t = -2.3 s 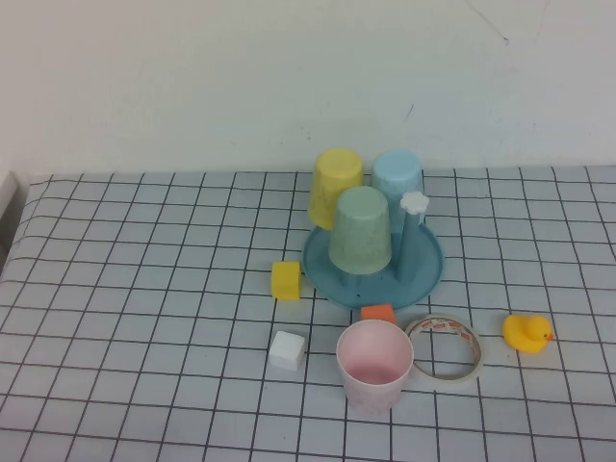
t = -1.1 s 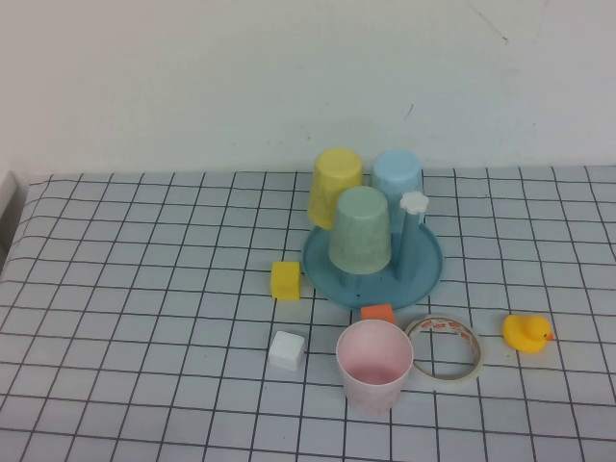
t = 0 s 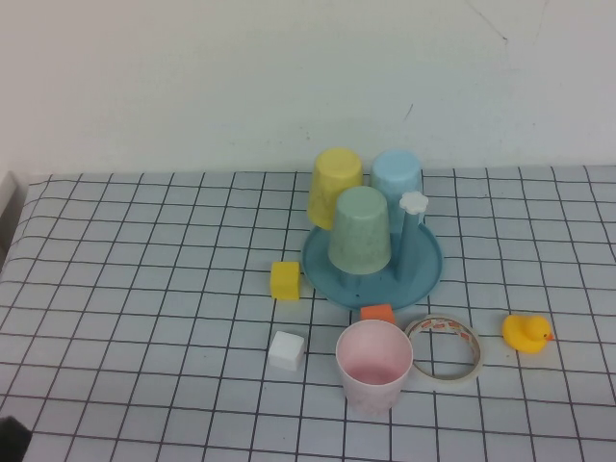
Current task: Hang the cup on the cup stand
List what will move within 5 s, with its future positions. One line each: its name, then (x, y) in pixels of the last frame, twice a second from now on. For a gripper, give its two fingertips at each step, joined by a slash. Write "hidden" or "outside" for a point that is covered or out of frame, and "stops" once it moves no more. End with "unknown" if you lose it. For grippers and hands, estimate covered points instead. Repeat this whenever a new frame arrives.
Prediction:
pink cup: (374, 367) (374, 367) (374, 367) (374, 367) (374, 367) (365, 360) (345, 282) (327, 212) (308, 161) (293, 126) (291, 129)
robot's left gripper: (9, 431)/(9, 431) (49, 330)/(49, 330) (181, 294)/(181, 294) (314, 290)/(318, 294) (333, 312)/(370, 342) (340, 346)/(343, 348) (338, 256)/(339, 256) (287, 156)/(287, 157) (256, 102)/(257, 102) stops
robot's right gripper: outside outside outside outside outside outside outside outside outside (496, 191)/(493, 249) (359, 53)/(371, 117)

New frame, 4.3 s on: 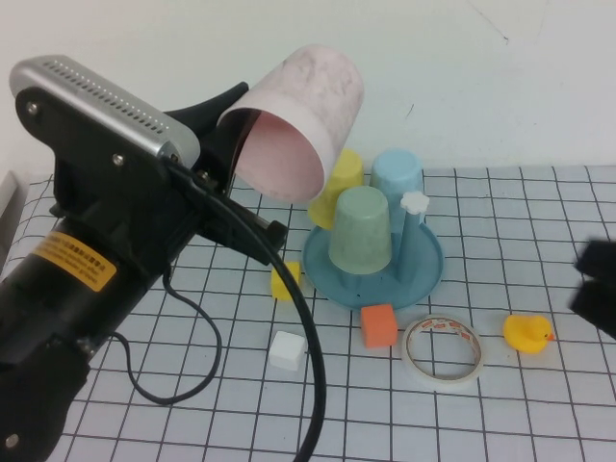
pink cup: (294, 124) (292, 128) (291, 132) (288, 130) (289, 120) (298, 111) (338, 105) (415, 108) (443, 128) (425, 159) (407, 169)
robot's left gripper: (251, 97)/(251, 98) (251, 100)/(252, 101) (251, 103)/(252, 103) (252, 106)/(253, 106) (268, 114)/(269, 115) (260, 121)/(301, 150) (199, 138)/(254, 178) (26, 319)/(27, 319) outside outside outside
robot's right gripper: (580, 257)/(577, 294) (393, 94)/(400, 155) (312, 79)/(332, 138) (301, 68)/(322, 130) (286, 76)/(308, 135) (284, 77)/(307, 127) (339, 33)/(364, 54) (395, 112)/(430, 79) (431, 119)/(475, 80) (404, 157)/(440, 120) (387, 169)/(420, 136)

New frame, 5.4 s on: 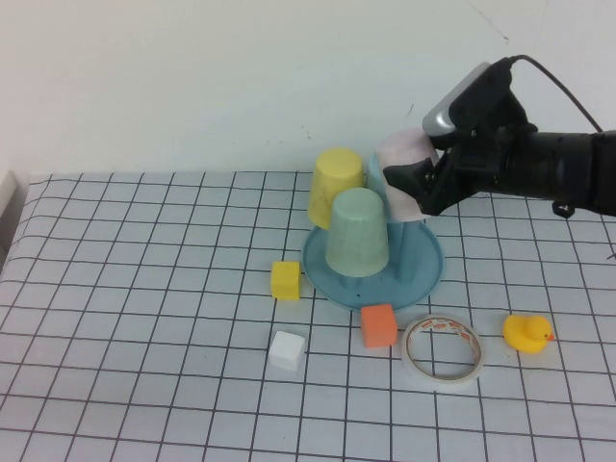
pink cup: (408, 175) (407, 231) stops
green cup: (357, 233) (344, 231) stops
robot's right gripper: (390, 174)/(423, 142) (404, 164)/(450, 136) (483, 84)/(487, 83) outside outside outside outside outside stops

